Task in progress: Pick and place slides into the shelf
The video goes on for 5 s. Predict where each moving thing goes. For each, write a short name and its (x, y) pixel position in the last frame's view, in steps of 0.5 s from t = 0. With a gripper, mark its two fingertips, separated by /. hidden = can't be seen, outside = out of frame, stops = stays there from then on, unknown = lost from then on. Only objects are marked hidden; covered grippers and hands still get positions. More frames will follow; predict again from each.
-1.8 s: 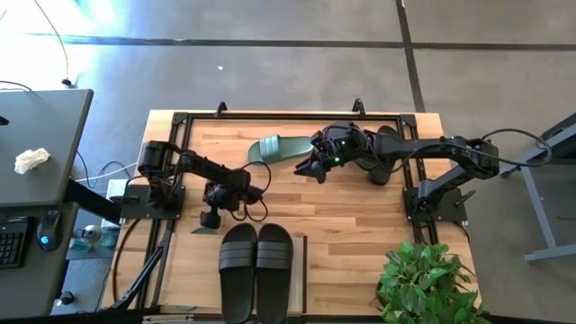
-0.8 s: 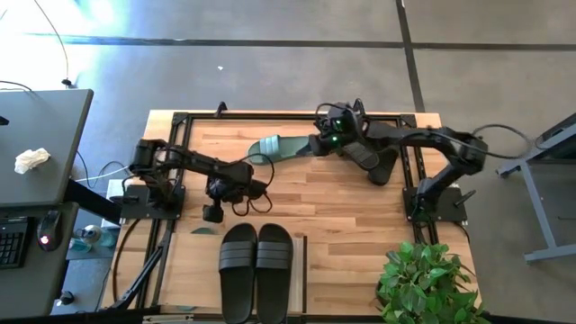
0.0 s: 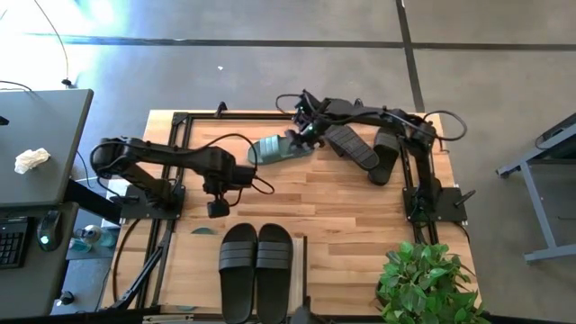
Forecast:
green slide sandal: (281, 148) (281, 148) (280, 149) (280, 152) (280, 157) (275, 141) (273, 146) (270, 151) (268, 156) stops
robot's left gripper: (213, 188)/(216, 207) (214, 188)/(217, 206) (214, 189)/(217, 207) (221, 188)/(225, 206) (226, 177)/(232, 194) (220, 146)/(232, 155) (228, 133)/(236, 135) (236, 139)/(243, 141) (240, 144)/(245, 145) stops
robot's right gripper: (287, 155)/(293, 156) (277, 152)/(283, 151) (273, 156)/(279, 156) (272, 157)/(273, 156) (267, 158)/(267, 158) (268, 147)/(268, 147) (266, 154)/(266, 154) (264, 160)/(264, 160) (263, 167)/(263, 167) stops

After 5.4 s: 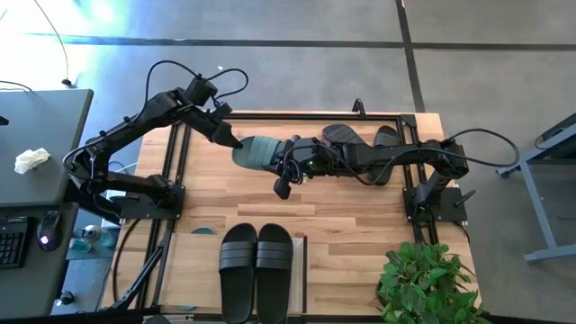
green slide sandal: (270, 156) (271, 156) (271, 156) (269, 156) (246, 166) (244, 189) (241, 216) (234, 237) (236, 244) (235, 249) (230, 257)
robot's left gripper: (241, 147)/(243, 147) (241, 147)/(244, 147) (243, 147)/(243, 147) (242, 144)/(242, 144) (217, 150)/(217, 151) (233, 169)/(233, 170) (234, 190)/(234, 191) (232, 213)/(232, 214) (245, 218)/(245, 218) (234, 220)/(234, 220) (235, 234)/(234, 235)
robot's right gripper: (265, 167)/(265, 167) (265, 167)/(265, 167) (265, 166)/(265, 166) (270, 175)/(272, 169) (293, 160)/(296, 152) (294, 164)/(297, 157) (294, 162)/(297, 155) (294, 164)/(297, 157) (296, 165)/(299, 159) stops

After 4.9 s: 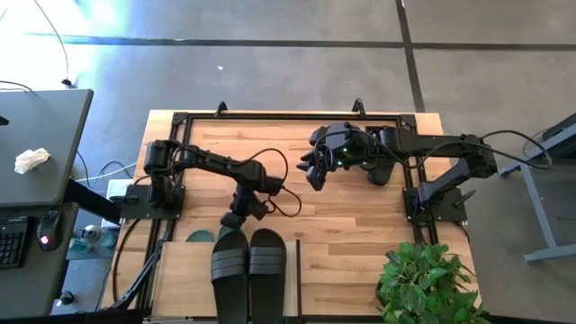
robot's left gripper: (236, 232)/(235, 232) (232, 238)/(232, 238) (226, 237)/(225, 237) (228, 235)/(226, 237) (231, 234)/(230, 235) (228, 233)/(227, 235) (227, 225)/(224, 233) (234, 216)/(231, 227) (256, 211)/(254, 220) (260, 216)/(260, 217) (264, 220)/(264, 221)
robot's right gripper: (297, 167)/(301, 161) (297, 168)/(300, 162) (297, 168)/(300, 163) (297, 168)/(300, 162) (297, 168)/(300, 162) (297, 168)/(300, 162) (297, 168)/(300, 162) (297, 168)/(300, 162) (299, 170)/(302, 163) (300, 170)/(303, 164) (304, 176)/(307, 171)

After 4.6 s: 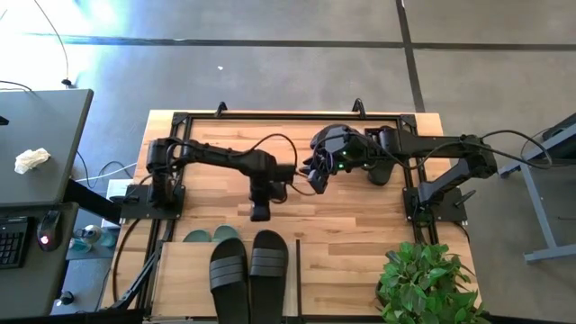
robot's left gripper: (260, 214)/(260, 215) (262, 221)/(262, 221) (260, 225)/(261, 225) (265, 228)/(265, 228) (253, 231)/(253, 231) (243, 238)/(243, 238) (242, 241)/(242, 242) (247, 242)/(247, 242) (246, 245)/(246, 245) (254, 233)/(255, 235) (257, 211)/(259, 219)
robot's right gripper: (300, 171)/(303, 165) (305, 177)/(308, 171) (306, 175)/(310, 170) (311, 174)/(315, 169) (311, 175)/(315, 170) (311, 170)/(316, 166) (311, 171)/(315, 166) (312, 172)/(316, 167) (312, 176)/(316, 170) (312, 176)/(316, 170) (315, 167)/(319, 161)

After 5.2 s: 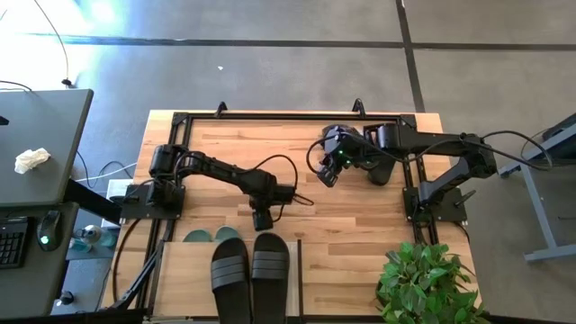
black slide sandal: (351, 148) (351, 148) (351, 148) (351, 148) (351, 148) (351, 148) (351, 148) (351, 147) (352, 146) (350, 146) (328, 154)
robot's left gripper: (260, 203)/(261, 212) (274, 186)/(277, 194) (294, 187)/(297, 195) (289, 186)/(291, 195) (272, 196)/(271, 207) (254, 201)/(251, 214) (251, 202)/(247, 215) (252, 202)/(248, 215) (252, 202)/(248, 215) (249, 192)/(247, 205) (239, 172)/(241, 185)
robot's right gripper: (320, 163)/(324, 157) (327, 156)/(332, 151) (351, 156)/(357, 151) (358, 161)/(364, 155) (359, 176)/(364, 170) (355, 166)/(363, 154) (355, 173)/(362, 160) (359, 168)/(364, 156) (363, 156)/(367, 148) (367, 153)/(368, 151) (357, 148)/(359, 146)

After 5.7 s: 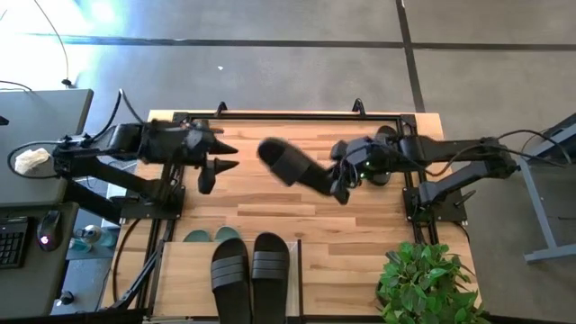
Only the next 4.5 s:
black slide sandal: (297, 167) (295, 170) (294, 173) (292, 175) (290, 174) (286, 173) (279, 172) (262, 183) (258, 205) (257, 221)
robot's left gripper: (239, 153)/(241, 163) (246, 151)/(246, 159) (254, 157)/(254, 164) (262, 151)/(261, 162) (263, 152)/(262, 159) (263, 152)/(263, 154) (257, 150)/(257, 152) (244, 162)/(245, 164) (255, 177)/(255, 178) (261, 195)/(261, 196)
robot's right gripper: (319, 177)/(320, 175) (313, 187)/(314, 185) (313, 185)/(313, 184) (313, 187)/(314, 185) (311, 184)/(312, 183) (311, 184)/(312, 183) (316, 179)/(319, 172) (323, 169)/(327, 162) (324, 177)/(327, 170) (329, 181)/(333, 173)

